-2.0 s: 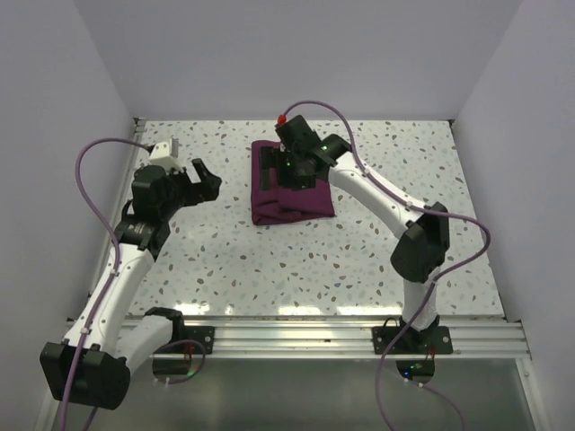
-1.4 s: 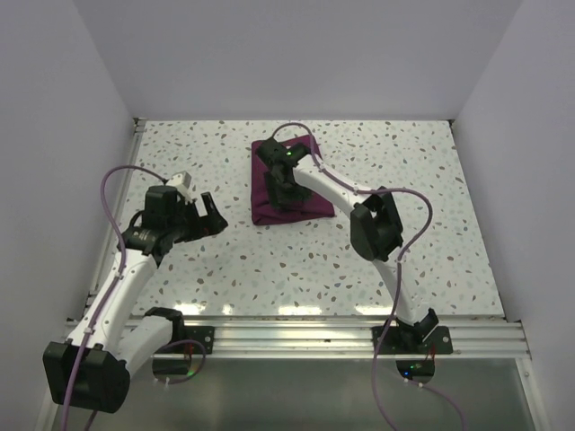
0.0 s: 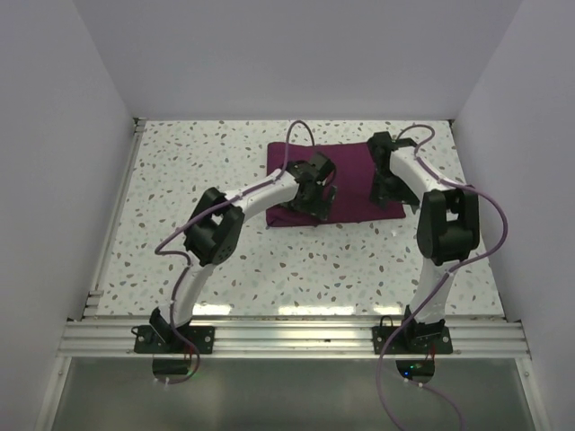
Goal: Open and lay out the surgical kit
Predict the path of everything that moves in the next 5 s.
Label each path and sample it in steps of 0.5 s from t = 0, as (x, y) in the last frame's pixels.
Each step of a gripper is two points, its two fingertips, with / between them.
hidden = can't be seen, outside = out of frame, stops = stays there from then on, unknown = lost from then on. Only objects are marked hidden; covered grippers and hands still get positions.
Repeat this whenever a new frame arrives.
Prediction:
purple wrap cloth: (332, 184) (332, 184) (316, 185) (298, 186) stops
robot's left gripper: (296, 209)/(322, 217) (306, 208)/(320, 212) (295, 201)/(295, 201) (180, 230)/(210, 221) (185, 243)/(213, 233) (184, 255)/(212, 244) (183, 257)/(211, 245) (184, 258)/(212, 247) (183, 255)/(212, 243) (186, 213)/(216, 203) (196, 219)/(225, 210)
robot's right gripper: (385, 208)/(414, 212) (383, 204)/(413, 209) (383, 201)/(413, 207) (362, 153)/(390, 161) (368, 137)/(387, 148) (370, 132)/(385, 141) (376, 140)/(379, 141) (378, 141)/(378, 141) (371, 132)/(371, 132) (363, 177)/(363, 177) (353, 154)/(374, 161)

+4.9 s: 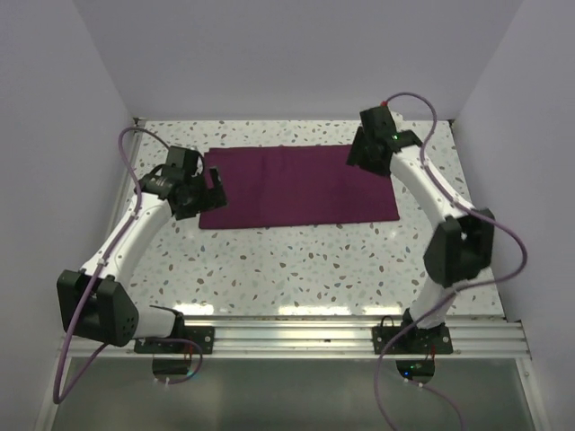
purple wrap cloth: (298, 186) (298, 186) (298, 186) (298, 186) (298, 186) (300, 183) (298, 199) (298, 223) (300, 235) stops
robot's left gripper: (196, 214)/(225, 205) (190, 243)/(219, 234) (190, 247)/(219, 239) (189, 249)/(218, 241) (189, 249)/(218, 241) (188, 244)/(217, 235) (190, 222)/(220, 214) (198, 181)/(228, 172) (205, 200)/(234, 192) (247, 187)/(270, 185) (256, 193)/(272, 192)
robot's right gripper: (355, 164)/(377, 172) (366, 140)/(383, 147) (365, 136)/(379, 142) (374, 142)/(377, 143) (376, 144)/(376, 144) (380, 130)/(380, 130) (342, 194)/(342, 194) (377, 288)/(406, 294) (363, 255)/(396, 262) (331, 195)/(350, 197) (334, 195)/(341, 196)

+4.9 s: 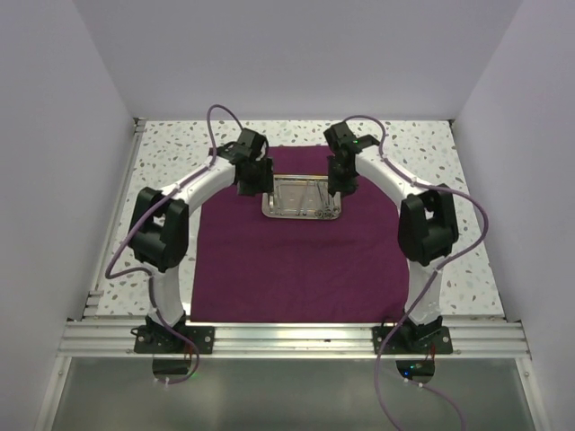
steel instrument tray: (302, 197) (302, 197) (302, 197) (302, 197) (302, 197) (302, 197) (302, 203) (306, 230) (307, 261) (307, 269) (307, 269)
steel surgical scissors: (330, 201) (330, 201) (330, 201) (330, 201) (330, 201) (330, 201) (330, 208) (337, 236) (339, 267) (340, 275) (340, 275)
steel tweezers: (279, 198) (279, 198) (279, 198) (279, 198) (279, 198) (279, 198) (279, 204) (283, 230) (285, 262) (286, 271) (286, 271)
steel ring-handled forceps: (323, 201) (323, 201) (323, 201) (323, 201) (323, 201) (323, 201) (323, 208) (330, 236) (332, 267) (332, 275) (332, 275)
steel surgical scissors: (321, 203) (321, 203) (321, 203) (321, 203) (321, 203) (321, 203) (321, 210) (327, 238) (328, 269) (328, 277) (328, 277)
robot's left gripper: (255, 194)/(272, 193) (256, 195)/(270, 195) (258, 199)/(266, 199) (257, 198)/(266, 198) (258, 196)/(266, 196) (262, 198)/(262, 198) (263, 202)/(263, 202) (264, 222)/(264, 222) (265, 268)/(265, 268) (246, 266)/(264, 266) (244, 264)/(260, 264)
robot's right gripper: (334, 195)/(341, 196) (343, 196)/(349, 196) (343, 195)/(348, 195) (342, 191)/(349, 191) (340, 190)/(346, 191) (341, 195)/(341, 195) (342, 199)/(342, 199) (351, 221)/(351, 221) (350, 265)/(361, 267) (341, 241)/(362, 243) (342, 261)/(351, 261)

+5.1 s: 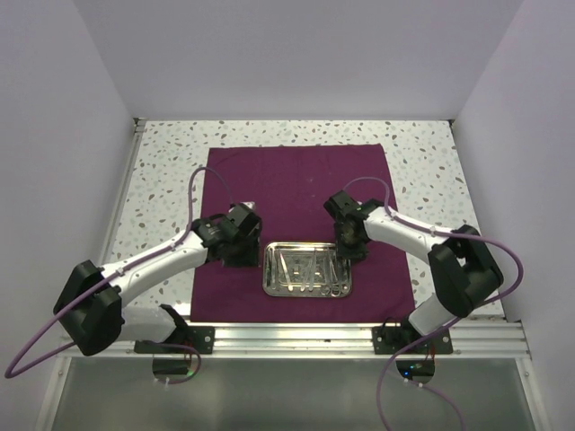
steel surgical scissors: (340, 275) (340, 275) (338, 274) (333, 254) (323, 209) (321, 190) stops
steel tweezers: (286, 271) (286, 271) (286, 271) (286, 271) (286, 271) (286, 271) (286, 271) (287, 271) (290, 265) (311, 221) (296, 197)
robot's left gripper: (243, 264)/(258, 263) (241, 263)/(256, 263) (231, 261)/(262, 262) (232, 254)/(261, 254) (243, 235)/(270, 236) (250, 236)/(271, 237) (276, 256)/(290, 258) (282, 268)/(296, 269) (291, 267)/(292, 267) (313, 210)/(313, 210) (297, 191)/(297, 191)
robot's right gripper: (342, 263)/(350, 263) (336, 263)/(343, 263) (337, 266)/(337, 266) (335, 247)/(335, 247) (326, 191)/(326, 191) (309, 180)/(336, 181) (335, 183)/(366, 186) (349, 209)/(381, 212) (353, 211)/(386, 213) (355, 210)/(388, 211) (365, 210)/(400, 212)

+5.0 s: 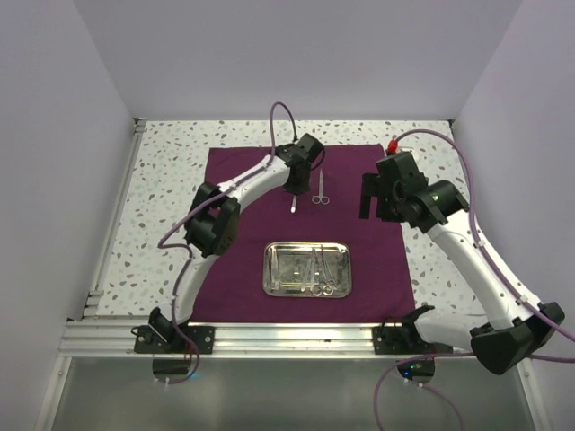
steel tweezers: (295, 196) (282, 184) hidden (281, 183) (281, 183) (281, 183) (281, 183) hidden (281, 183) stops
steel ring-handled forceps: (327, 274) (327, 274) (327, 274) (328, 272) (328, 254) (326, 231) (324, 209) (318, 192) (315, 186) stops
robot's left gripper: (297, 191)/(297, 191) (284, 181)/(285, 181) (258, 195)/(280, 196) (243, 199)/(265, 199) (236, 200)/(258, 200) (236, 203)/(257, 203) (240, 205)/(261, 206) (249, 213)/(271, 215) (298, 233)/(317, 238) (318, 252)/(335, 258) (331, 254)/(335, 255)
robot's right gripper: (365, 211)/(401, 214) (358, 238)/(389, 240) (330, 263)/(353, 262) (320, 266)/(333, 265) (323, 260)/(323, 260) (322, 240)/(322, 240) (326, 189)/(326, 189) (316, 176)/(323, 176) (328, 152)/(359, 155) (371, 192)/(406, 196) (378, 197)/(414, 200)

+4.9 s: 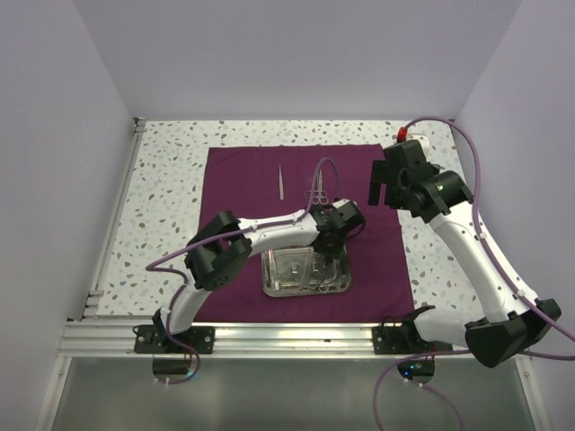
steel surgical scissors: (322, 273) (328, 273) (326, 272) (324, 272) (327, 274) (328, 274) (326, 272) (322, 236) (317, 188) (325, 189) (327, 189)
robot's left gripper: (329, 254)/(335, 256) (335, 256)/(335, 256) (340, 235)/(340, 235) (321, 261)/(330, 265) (325, 264)/(336, 269) (338, 264)/(339, 264) (332, 262)/(333, 263) (327, 225)/(328, 225) (319, 173)/(321, 173) (318, 179)/(334, 178) (313, 226)/(326, 230)
robot's right gripper: (378, 197)/(414, 200) (378, 198)/(414, 201) (380, 190)/(417, 194) (382, 191)/(420, 195) (386, 195)/(424, 199) (387, 195)/(425, 198) (387, 195)/(425, 198) (392, 188)/(430, 194) (405, 196)/(443, 207) (403, 201)/(442, 211) (380, 232)/(414, 240)

